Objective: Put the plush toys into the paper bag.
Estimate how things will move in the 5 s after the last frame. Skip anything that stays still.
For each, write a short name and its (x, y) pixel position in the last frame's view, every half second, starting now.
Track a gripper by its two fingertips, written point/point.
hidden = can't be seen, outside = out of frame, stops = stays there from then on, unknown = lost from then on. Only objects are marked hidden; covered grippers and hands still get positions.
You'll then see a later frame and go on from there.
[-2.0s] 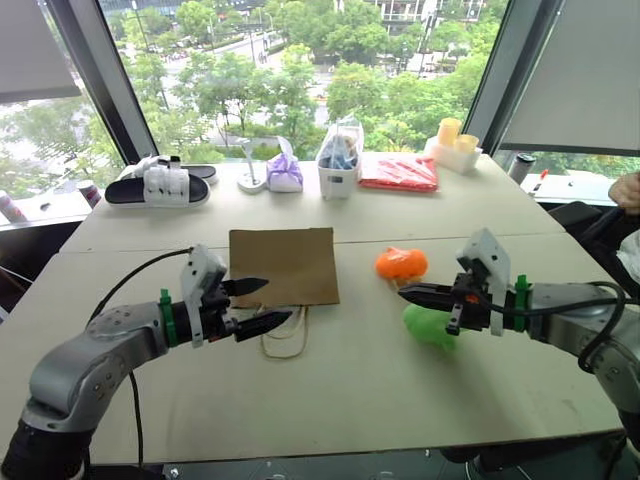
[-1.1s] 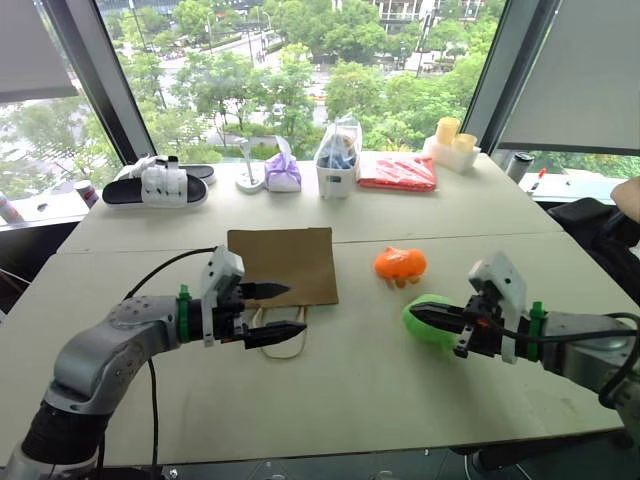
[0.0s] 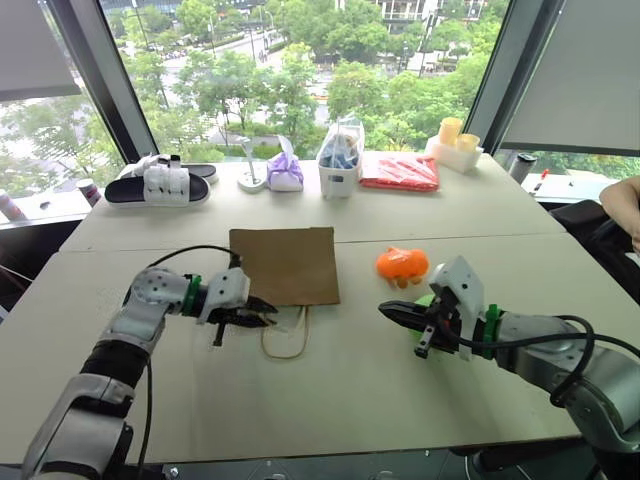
brown paper bag: (284, 268) (287, 274) (289, 271) (281, 257) (292, 273) (295, 275) (298, 277) (299, 276) (296, 279) (295, 284) (295, 285)
green plush toy: (433, 321) (431, 318) (430, 316) (423, 315) (423, 315) (425, 310) (427, 305) (360, 284) (314, 282) (299, 292) (298, 295)
orange plush toy: (401, 266) (396, 265) stops
left gripper: (279, 311)/(270, 324) (300, 274)/(297, 281) (308, 202)/(308, 205) (273, 156)/(274, 159) (311, 218)/(311, 221) (313, 223)/(313, 226) (316, 228)/(316, 231) (316, 223)/(316, 226) (324, 223)/(324, 226) (317, 226)/(317, 229) (314, 227)/(314, 230)
right gripper: (378, 306)/(378, 309) (341, 294)/(339, 298) (312, 291)/(310, 295) (309, 296)/(307, 300) (388, 260)/(363, 275) (407, 277)/(385, 290) (425, 294)/(408, 306) (365, 281)/(352, 295) (308, 278)/(292, 290) (342, 261)/(324, 293) (395, 255)/(372, 278)

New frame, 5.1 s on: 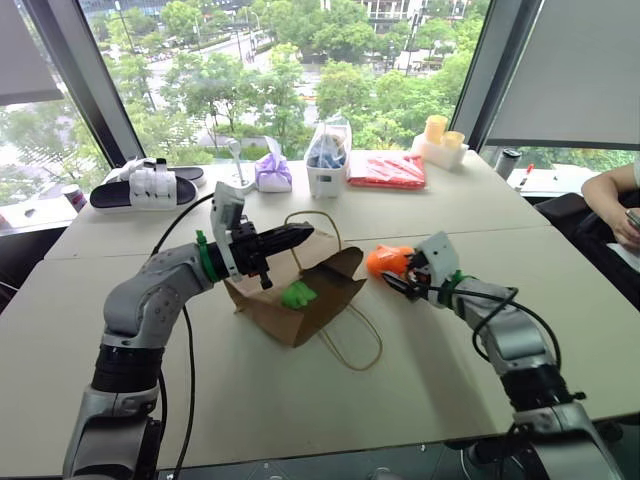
brown paper bag: (295, 285) (295, 285) (296, 284) (296, 281) (289, 279) (291, 281) (293, 281) (300, 274) (318, 249) (320, 263) (321, 261)
green plush toy: (298, 295) (298, 295) (298, 295) (297, 291) (292, 284) (294, 287) (294, 287) (294, 287) hidden hidden hidden
orange plush toy: (391, 263) (391, 260) (390, 266) (354, 281) (318, 267) (324, 287) (319, 301) (323, 289) (328, 242) stops
left gripper: (314, 227)/(314, 230) (313, 226)/(313, 229) (312, 226)/(312, 229) (315, 223)/(315, 226) (317, 217)/(317, 220) (311, 211)/(311, 214) (311, 209)/(311, 212) (313, 198)/(314, 201) (313, 171)/(314, 174) (301, 217)/(303, 221) (281, 229)/(288, 239)
right gripper: (405, 255)/(381, 274) (391, 255)/(375, 269) (391, 262)/(381, 272) (359, 275)/(350, 286) (314, 256)/(304, 269) (335, 268)/(315, 297) (378, 301)/(352, 326) (365, 290)/(357, 297) (367, 222)/(366, 225) (365, 232)/(362, 237) (386, 239)/(373, 251)

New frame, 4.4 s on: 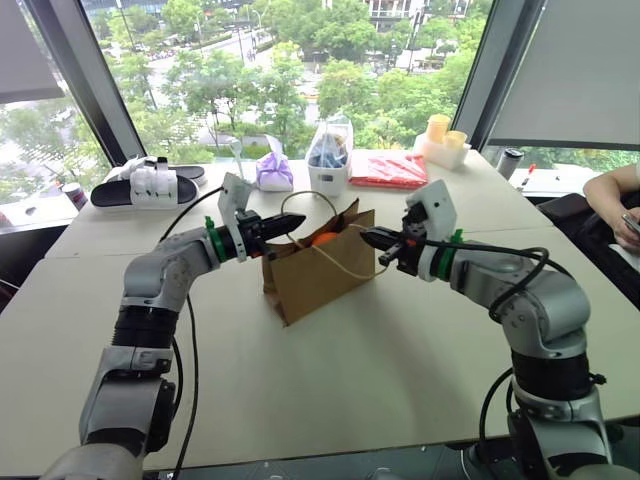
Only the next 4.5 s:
brown paper bag: (320, 263) (320, 261) (321, 260) (320, 259) (322, 259) (322, 261) (341, 257) (364, 265) (361, 288) (362, 285)
left gripper: (305, 215)/(306, 218) (285, 227)/(291, 235) (264, 238)/(276, 252) (266, 251)/(280, 268) (282, 257)/(296, 274) (294, 263)/(305, 272) (311, 256)/(314, 259) (327, 259)/(330, 262) (311, 271)/(316, 281) (277, 250)/(285, 277)
right gripper: (361, 231)/(360, 234) (382, 238)/(371, 248) (403, 244)/(382, 262) (368, 270)/(358, 280) (328, 274)/(327, 277) (353, 285)/(352, 288) (430, 295)/(429, 298) (489, 300)/(488, 303) (479, 306)/(478, 309) (458, 298)/(457, 301)

